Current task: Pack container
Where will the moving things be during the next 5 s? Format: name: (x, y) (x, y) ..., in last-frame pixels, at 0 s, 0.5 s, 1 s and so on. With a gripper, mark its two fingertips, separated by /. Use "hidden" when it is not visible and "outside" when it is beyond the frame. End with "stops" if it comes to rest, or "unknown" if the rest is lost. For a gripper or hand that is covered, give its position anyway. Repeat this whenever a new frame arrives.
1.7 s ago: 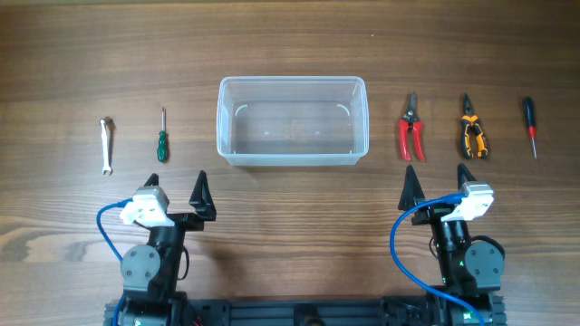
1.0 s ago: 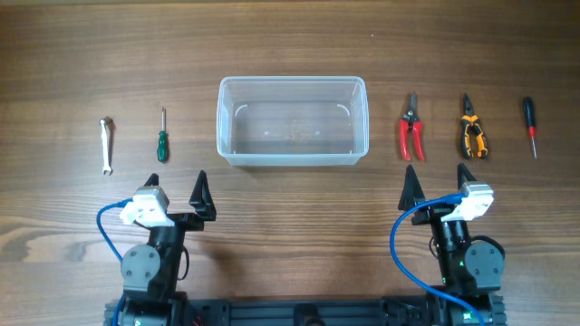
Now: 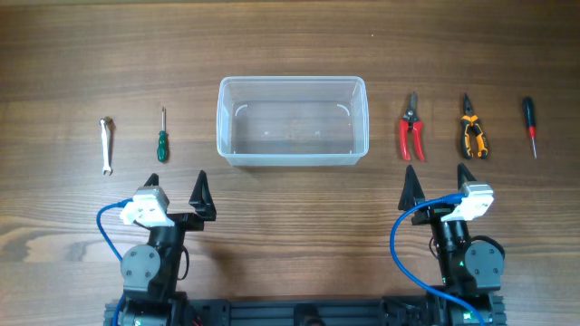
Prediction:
robot's right gripper: (410, 167)/(456, 165) (410, 166)/(452, 165) (449, 135)/(511, 136) (574, 55)/outside (572, 105)/outside outside (578, 63)/outside (543, 102)/outside (508, 104)/(548, 106) (510, 104)/(551, 108) (514, 106)/(556, 109)

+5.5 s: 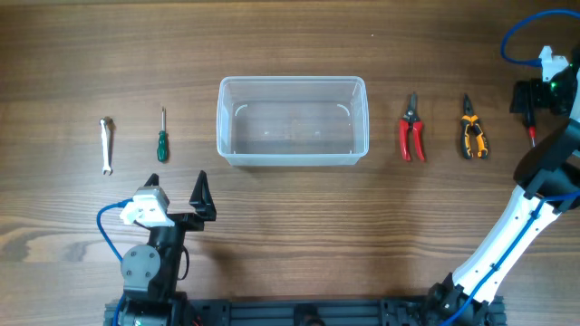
red and black screwdriver: (530, 124) (530, 124) (530, 124) (530, 124) (530, 124) (530, 124) (531, 124) (532, 121) (510, 68) hidden hidden
robot's right gripper: (513, 110)/(555, 112) (508, 121)/(550, 122) (511, 119)/(551, 120) (508, 117)/(544, 119) (510, 119)/(538, 121) (516, 119)/(535, 120) (525, 118)/(534, 118) (528, 118)/(533, 119) (534, 43)/(541, 42) (353, 49)/(358, 44) (296, 99)/(298, 94)

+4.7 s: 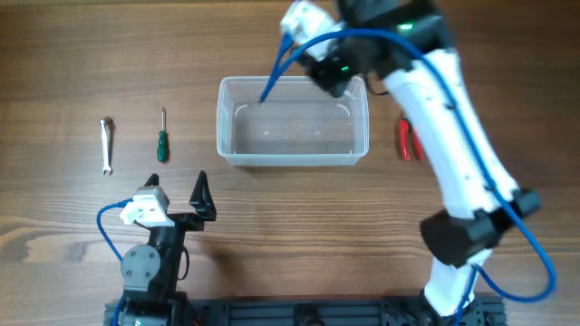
red and black screwdriver: hidden hidden (294, 120) (290, 116) (291, 106) stops
robot's right gripper: (310, 72)/(314, 66) (293, 108)/(296, 102) (294, 132)/(297, 127) (309, 131)/(313, 124) (315, 85)/(330, 63) (432, 66)/(488, 44) (481, 91)/(533, 87) (487, 117)/(532, 111) (475, 131)/(517, 126) (475, 131)/(516, 125) (472, 139)/(511, 134)

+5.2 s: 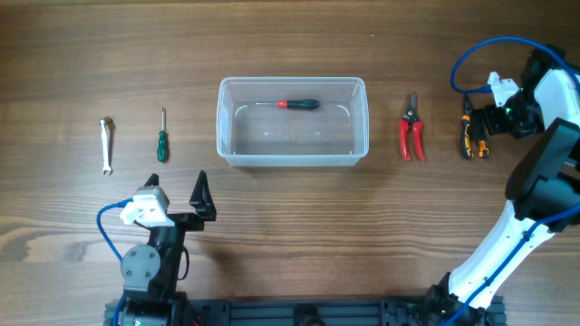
orange and black pliers: (472, 129) (472, 129) (472, 129) (474, 128) (475, 126) (475, 124) (483, 103) (422, 42) (327, 60) (292, 90) (278, 112)
robot's right gripper: (472, 138)/(512, 133) (472, 138)/(512, 133) (471, 139)/(510, 135) (481, 137)/(497, 136) (483, 137)/(493, 136) (485, 136)/(490, 135) (496, 115)/(501, 115) (436, 49)/(441, 47) (324, 63)/(327, 59) (308, 85)/(310, 81) (284, 110)/(286, 106)

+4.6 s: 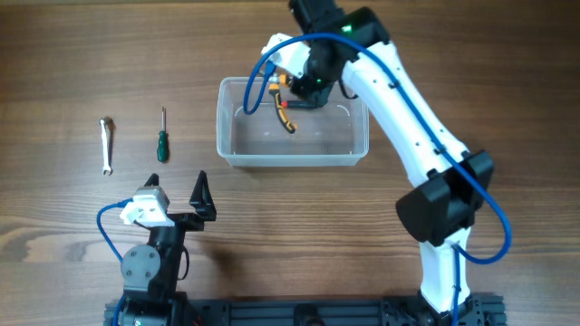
red and black screwdriver: (292, 104) (292, 104) (291, 111) (290, 119) stops
orange and black pliers: (285, 96) (277, 116) (276, 131) (281, 134) stops
robot's right gripper: (300, 92)/(302, 88) (284, 114)/(285, 110) (285, 125)/(287, 120) (291, 123)/(303, 100) (371, 79)/(413, 52) (414, 114)/(464, 105) (400, 113)/(445, 113) (424, 131)/(466, 135) (429, 138)/(469, 137) (418, 133)/(457, 130) (416, 140)/(454, 135)

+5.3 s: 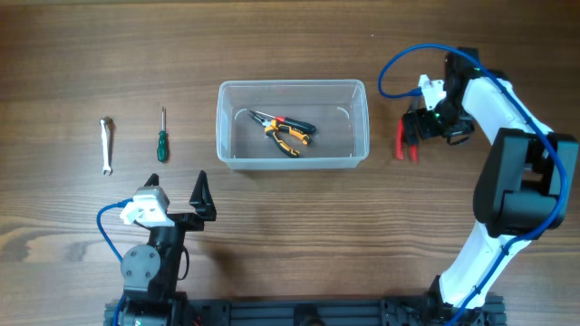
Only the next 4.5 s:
red-handled snips: (409, 129) (408, 129) (412, 129) (420, 127) (429, 95) (386, 79) (308, 72) (294, 85) (285, 102) (289, 127)
robot's right gripper: (406, 140)/(444, 133) (405, 140)/(442, 132) (413, 136)/(438, 132) (422, 134)/(428, 133) (426, 123)/(429, 122) (411, 47)/(414, 45) (318, 75)/(319, 71) (303, 87)/(305, 84) (295, 105)/(296, 102) (297, 129)/(298, 126)

